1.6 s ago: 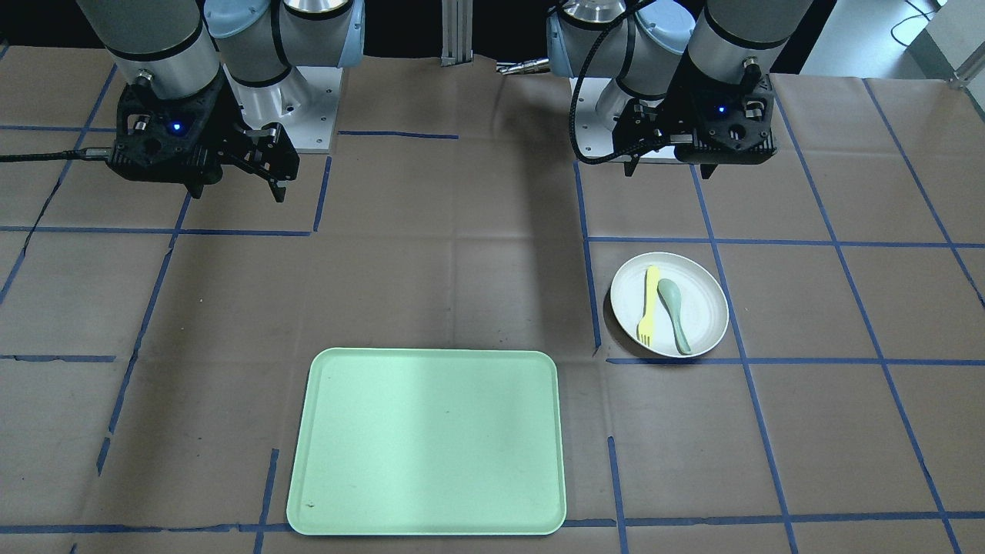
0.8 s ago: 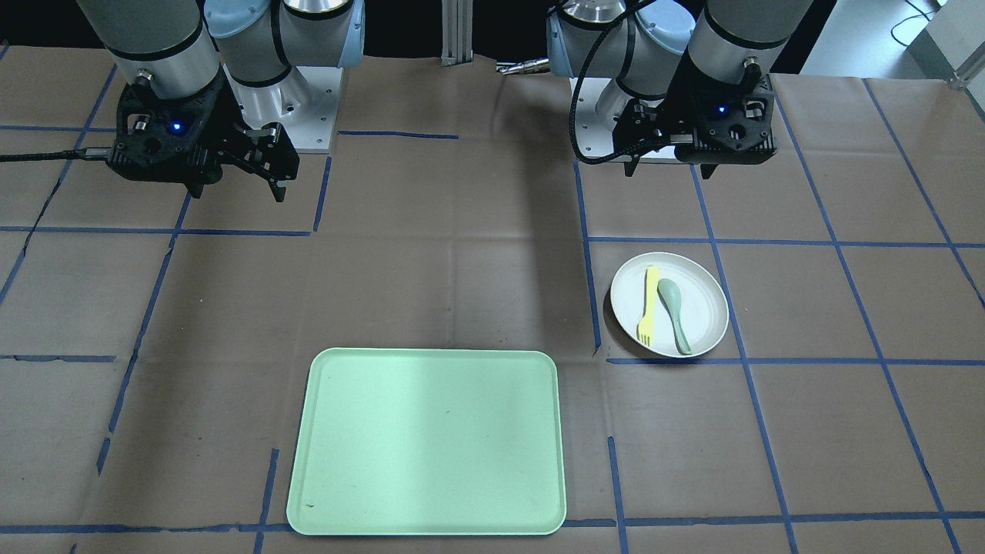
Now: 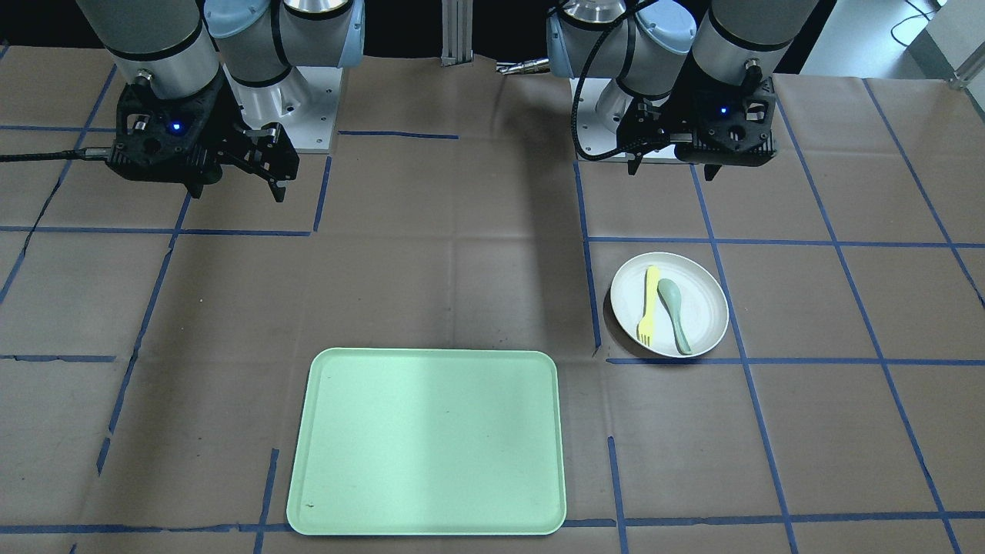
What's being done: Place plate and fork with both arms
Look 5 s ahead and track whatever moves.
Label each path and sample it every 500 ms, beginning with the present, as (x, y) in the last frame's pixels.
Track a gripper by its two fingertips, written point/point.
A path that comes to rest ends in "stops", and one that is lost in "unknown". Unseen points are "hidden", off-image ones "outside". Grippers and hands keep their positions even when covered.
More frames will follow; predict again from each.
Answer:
white round plate: (670, 305) (670, 305) (670, 305) (670, 305) (670, 305) (670, 307) (670, 309) (666, 312) (641, 322) (617, 331) (587, 344)
yellow plastic fork: (648, 305) (648, 305) (648, 305) (648, 305) (648, 305) (648, 307) (648, 309) (645, 312) (622, 325) (599, 338) (572, 354)
grey-green spoon: (674, 314) (674, 314) (674, 314) (674, 314) (674, 314) (674, 315) (674, 317) (671, 320) (644, 328) (618, 336) (588, 347)
robot's left gripper: (703, 177)/(634, 171) (749, 202)/(687, 191) (766, 264)/(711, 253) (763, 308)/(718, 296) (750, 320)/(711, 308) (737, 319)/(709, 311) (729, 317)/(707, 311) (718, 316)/(715, 315) (722, 316)/(720, 315) (704, 320)/(703, 319) (646, 349)/(644, 348)

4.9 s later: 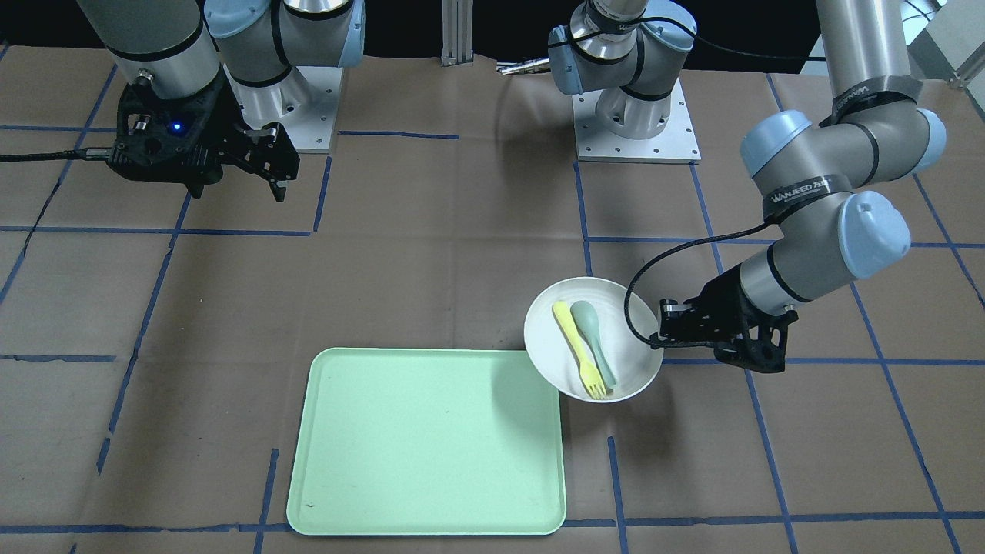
white round plate: (594, 340) (528, 383) (467, 424) (455, 433) (446, 439) stops
yellow plastic fork: (579, 349) (514, 392) (453, 432) (441, 440) (432, 445) stops
grey-green spoon: (594, 343) (531, 386) (472, 427) (459, 436) (451, 442) stops
robot's left gripper: (653, 344)/(651, 344) (578, 394)/(576, 393) (534, 438)/(532, 437) (515, 451)/(513, 450) (510, 450)/(508, 449) (505, 449)/(500, 447) (516, 450)/(491, 441) (568, 378)/(507, 360) (655, 216)/(585, 200) (676, 135)/(610, 124) (687, 147)/(622, 138)
robot's right gripper: (280, 198)/(204, 194) (279, 198)/(204, 194) (280, 198)/(204, 194) (279, 198)/(204, 194) (280, 198)/(204, 194) (280, 198)/(204, 194) (280, 198)/(204, 194) (280, 198)/(204, 194) (280, 197)/(204, 193) (286, 204)/(210, 201) (307, 235)/(232, 233)

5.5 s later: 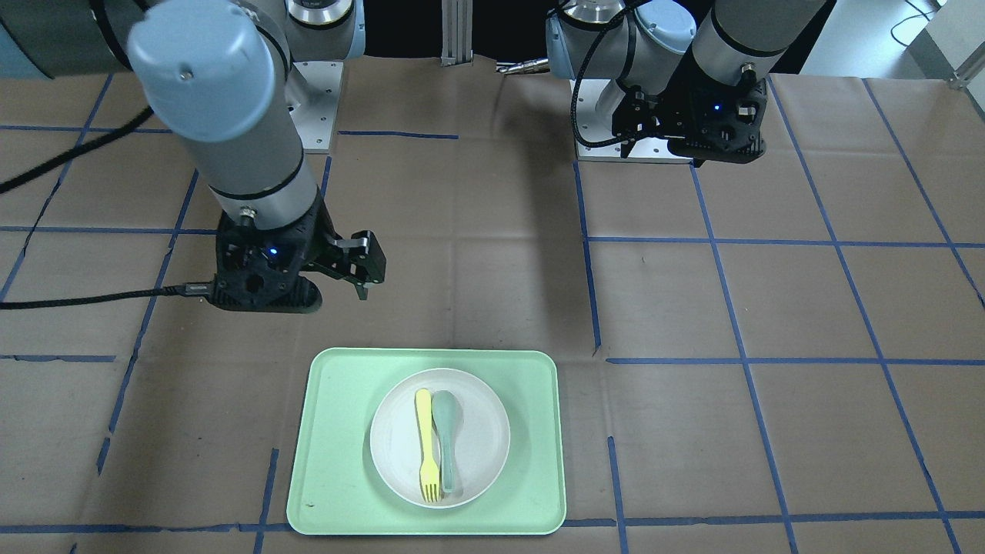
robot's right gripper: (363, 295)/(286, 292) (426, 374)/(353, 373) (434, 414)/(365, 412) (435, 433)/(372, 431) (433, 432)/(393, 432) (434, 432)/(404, 432) (435, 432)/(405, 432) (437, 431)/(409, 431) (438, 431)/(413, 431) stops

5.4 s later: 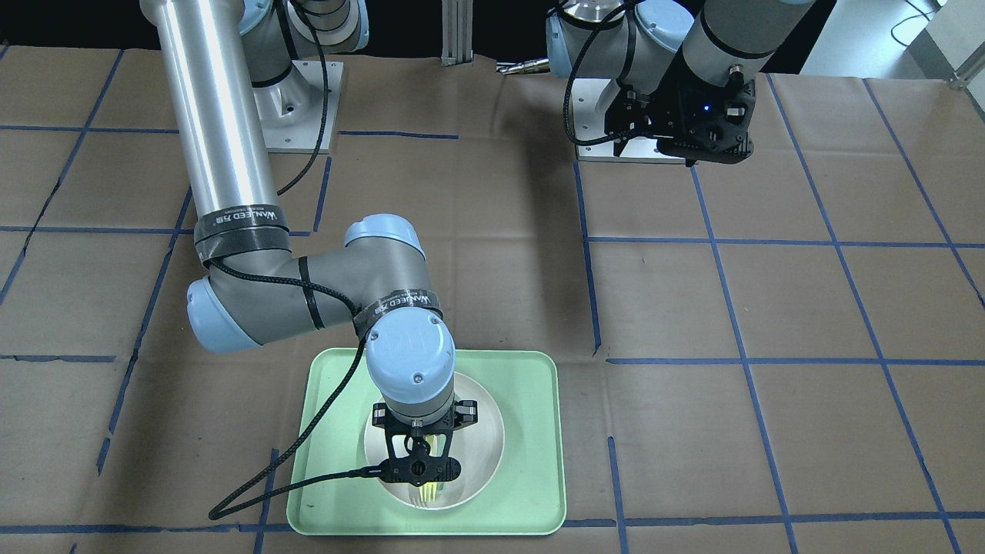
yellow plastic fork: (426, 442) (391, 435) (355, 429) (338, 429) (337, 436) (336, 442) stops
robot's right gripper: (435, 428)/(423, 428) (426, 411)/(413, 411) (377, 412)/(364, 411) (342, 409)/(329, 407) (341, 421)/(329, 420) (343, 425)/(329, 423) (348, 427)/(294, 422) (319, 374)/(248, 372) (285, 268)/(211, 266) (274, 209)/(198, 205) (276, 198)/(200, 195)

